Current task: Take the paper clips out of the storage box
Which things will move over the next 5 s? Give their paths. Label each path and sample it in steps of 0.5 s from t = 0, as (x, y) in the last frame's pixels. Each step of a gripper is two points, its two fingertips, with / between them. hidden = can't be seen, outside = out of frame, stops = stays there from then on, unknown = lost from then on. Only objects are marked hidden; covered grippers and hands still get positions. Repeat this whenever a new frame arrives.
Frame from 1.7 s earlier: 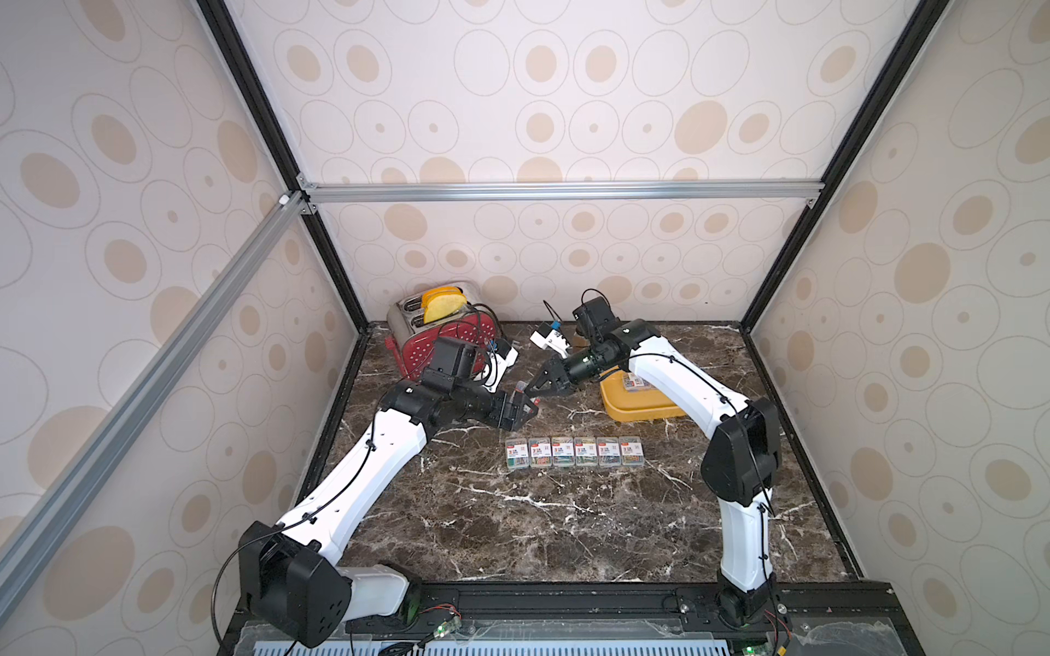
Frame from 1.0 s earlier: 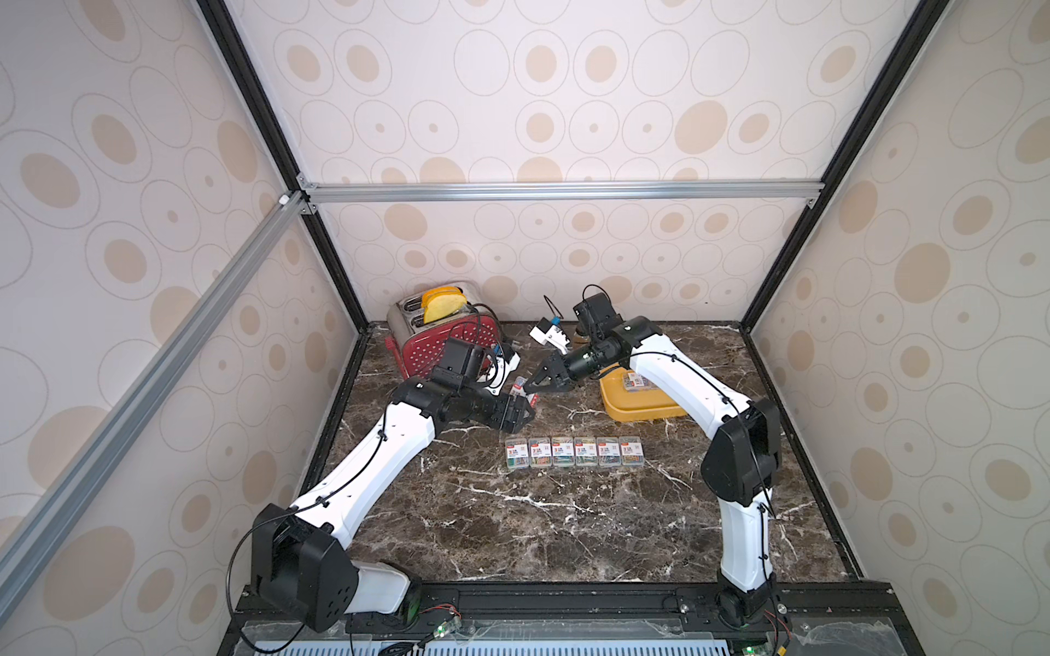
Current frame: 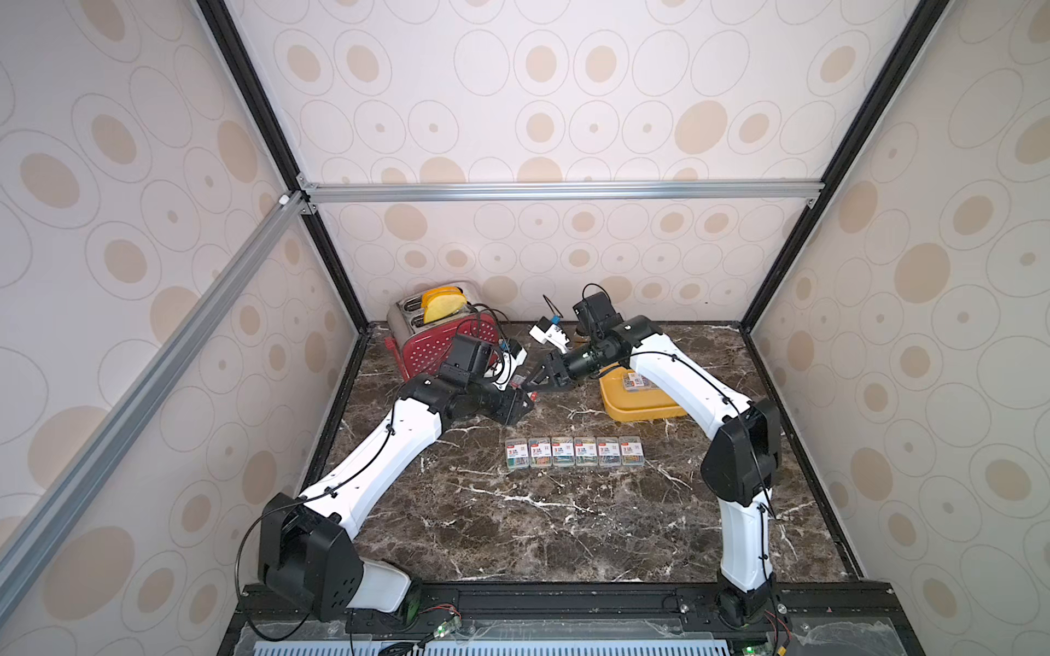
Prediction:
clear paper clip box: (525, 394) (498, 425) (482, 448) (483, 455) stops
robot's left gripper: (513, 399)/(532, 405) (487, 430)/(506, 431) (479, 456)/(498, 454) (478, 461)/(498, 460) (480, 463)/(500, 462) (477, 463)/(504, 461) (468, 449)/(486, 446) (455, 452)/(471, 450) (459, 458)/(475, 455) (463, 452)/(478, 449) (466, 450)/(480, 447)
robot's right gripper: (523, 387)/(531, 390) (544, 380)/(560, 386) (559, 391)/(576, 397) stops

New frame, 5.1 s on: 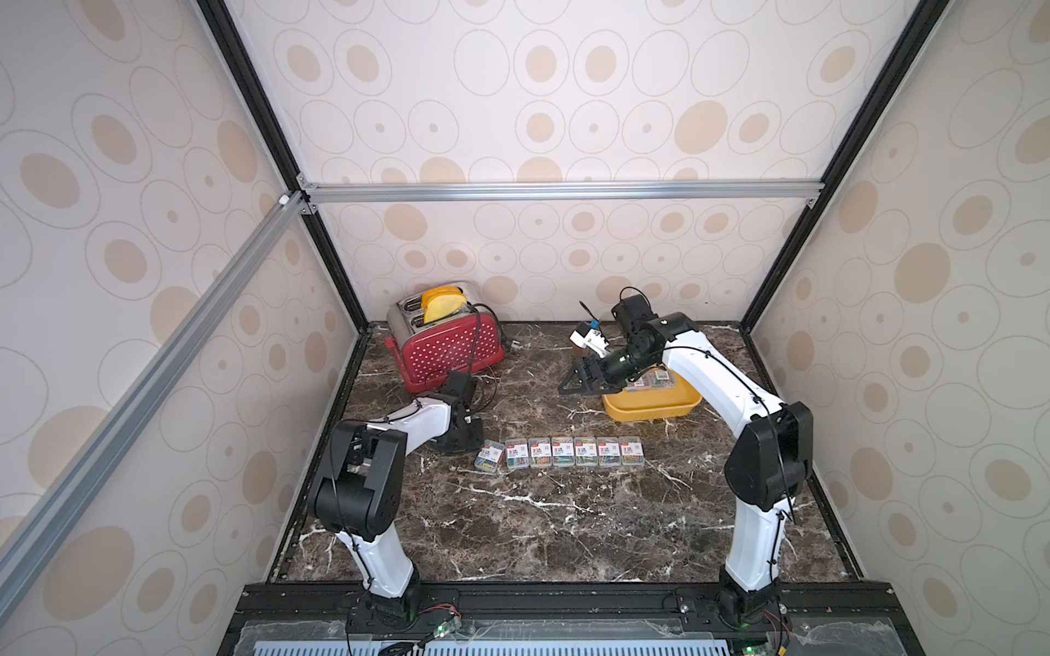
clear paper clip box: (661, 380) (661, 380) (661, 380) (661, 380) (661, 380) (662, 381) (665, 382) (665, 382) (664, 382) (666, 372) (643, 347)
robot's left gripper: (466, 451)/(480, 447) (473, 454)/(479, 452) (483, 456)/(487, 455) (479, 455)/(489, 453) (464, 445)/(489, 440) (473, 403)/(509, 398) (475, 404)/(511, 398) (476, 405)/(512, 398) (477, 405)/(513, 398) (479, 403)/(514, 397) (492, 384)/(524, 385)
robot's right gripper: (560, 389)/(580, 394) (559, 390)/(579, 394) (559, 389)/(579, 394) (560, 390)/(580, 395) (589, 370)/(615, 373) (639, 381)/(669, 382) (653, 381)/(684, 379) (650, 383)/(681, 380) (652, 385)/(678, 385) (655, 373)/(682, 374) (623, 341)/(644, 350)

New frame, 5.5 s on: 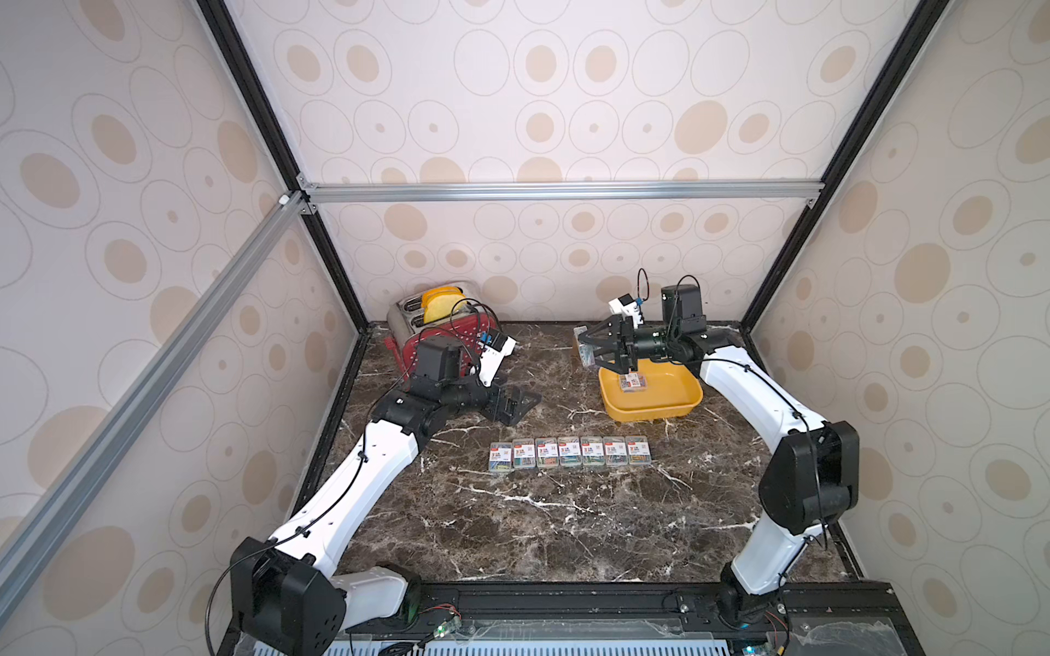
clear paper clip box: (586, 346) (559, 349) (551, 351) (548, 350) (546, 352) (546, 359) (532, 377) (532, 387) (538, 395) (545, 403) (546, 400)
robot's left gripper: (510, 381)/(539, 398) (522, 366)/(548, 395) (531, 353)/(555, 387) (536, 339)/(561, 370) (546, 347)/(559, 364) (547, 356)/(559, 375) (530, 375)/(543, 391) (531, 387)/(543, 403) (534, 397)/(547, 412) (543, 407)/(554, 423) (546, 403)/(558, 419)
robot's right gripper: (580, 339)/(586, 359) (558, 342)/(560, 363) (550, 343)/(552, 365) (548, 345)/(548, 366) (546, 346)/(547, 368) (550, 356)/(553, 374) (567, 360)/(573, 378) (573, 386)/(586, 391) (568, 398)/(582, 400) (555, 395)/(569, 396) (546, 401)/(561, 401)

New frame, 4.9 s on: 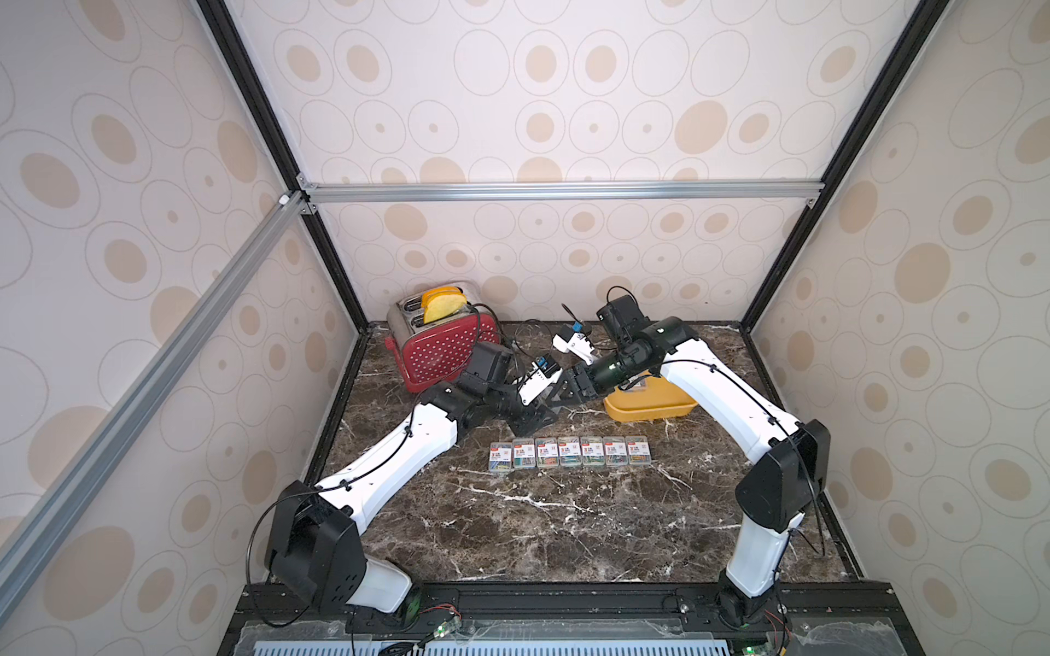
clear paper clip box: (546, 400) (546, 397) (546, 397) (552, 385) (558, 373) (564, 361) (562, 353) (560, 344) (565, 350) (566, 394) (562, 410)
robot's left gripper: (546, 403)/(558, 419) (545, 405)/(558, 420) (544, 403)/(558, 416) (542, 403)/(557, 418) (542, 389)/(569, 412) (524, 379)/(548, 378) (542, 357)/(557, 349) (550, 349)/(554, 346) (557, 348)/(561, 346) (557, 388)/(563, 387) (555, 404)/(560, 403)
robot's right gripper: (547, 401)/(561, 400) (547, 402)/(558, 402) (544, 400)/(556, 399) (545, 402)/(551, 402) (559, 393)/(565, 394) (576, 357)/(579, 360) (570, 344)/(571, 348) (570, 343)/(571, 346) (572, 349)/(576, 358) (594, 385)/(610, 378) (569, 426)/(589, 400)

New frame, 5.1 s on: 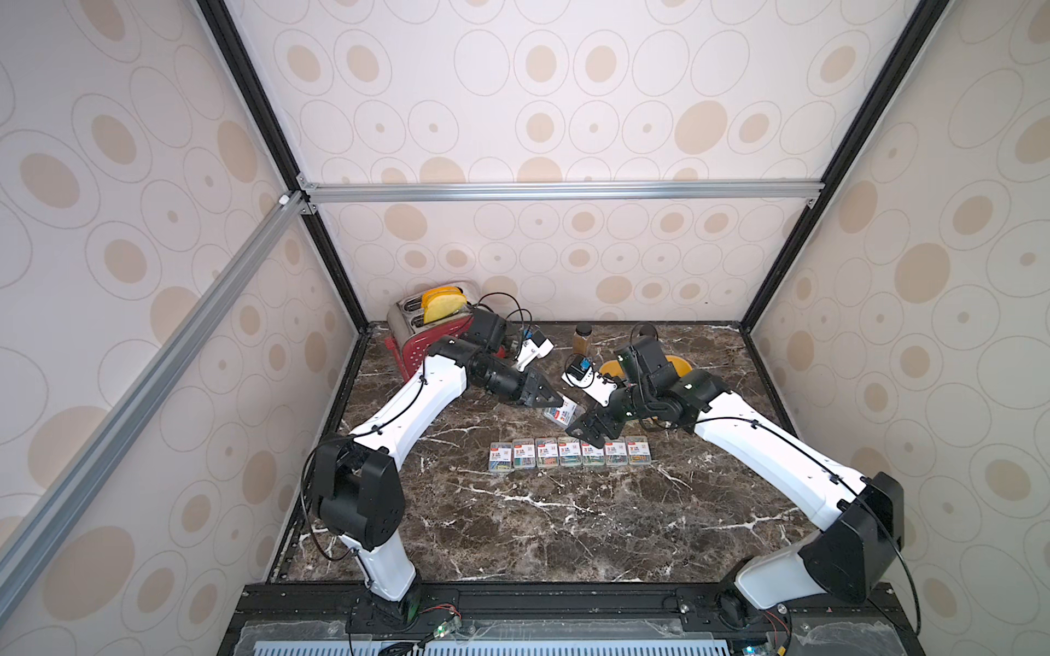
clear paper clip box: (561, 412) (559, 408) (563, 402) (614, 399) (644, 430) (660, 445) stops
robot's left gripper: (555, 404)/(561, 403) (556, 403)/(561, 402) (553, 399)/(564, 397) (524, 377)/(548, 376) stops
robot's right gripper: (567, 429)/(587, 401) (560, 424)/(576, 402) (565, 419)/(578, 403) (619, 414)/(636, 408) (645, 443)/(664, 442) (658, 455)/(677, 457) (658, 455)/(676, 459) (653, 453)/(678, 458) (662, 439)/(685, 444) (681, 442)/(695, 445) (675, 441)/(689, 444)

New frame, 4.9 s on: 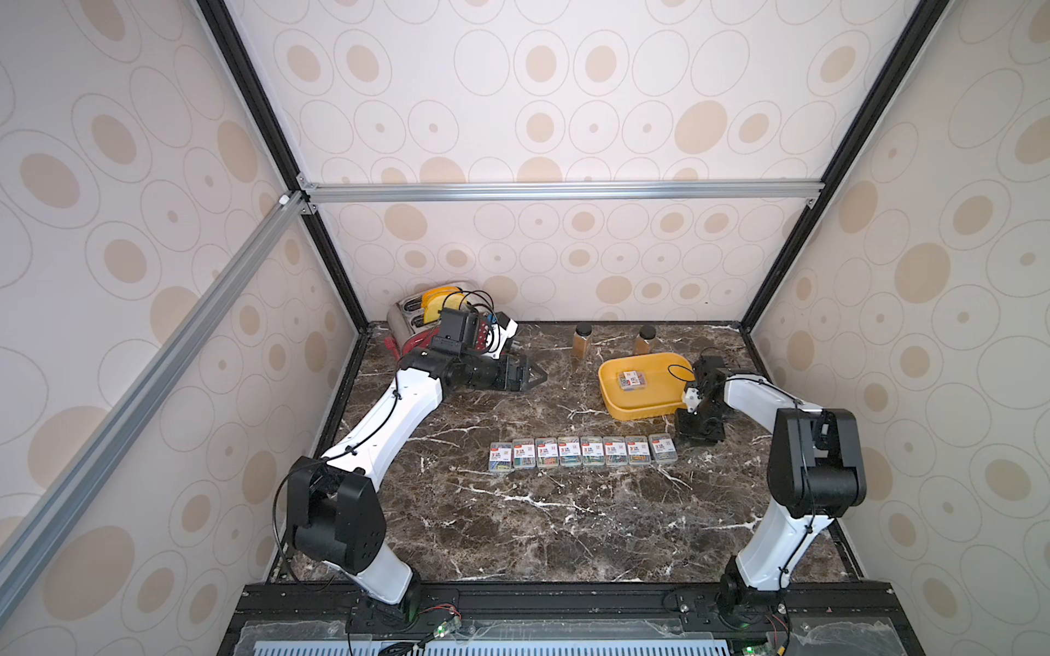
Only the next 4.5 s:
clear paper clip box: (630, 380) (630, 380) (630, 380) (630, 380) (630, 380) (630, 380) (627, 359) (610, 349) (595, 354) (586, 357)
robot's left gripper: (517, 379)/(545, 377) (517, 378)/(545, 376) (513, 377)/(543, 375) (504, 376)/(536, 374) (496, 376)/(530, 375) (495, 378)/(529, 378) (493, 383)/(527, 384) (516, 379)/(548, 387) (552, 371)/(584, 393) (562, 362)/(593, 386)
robot's right gripper: (676, 441)/(690, 445) (673, 443)/(686, 446) (676, 414)/(700, 417) (639, 379)/(670, 381) (621, 381)/(652, 381) (619, 381)/(641, 380) (617, 365)/(640, 369) (597, 338)/(614, 354) (583, 337)/(595, 358) (578, 342)/(589, 364)

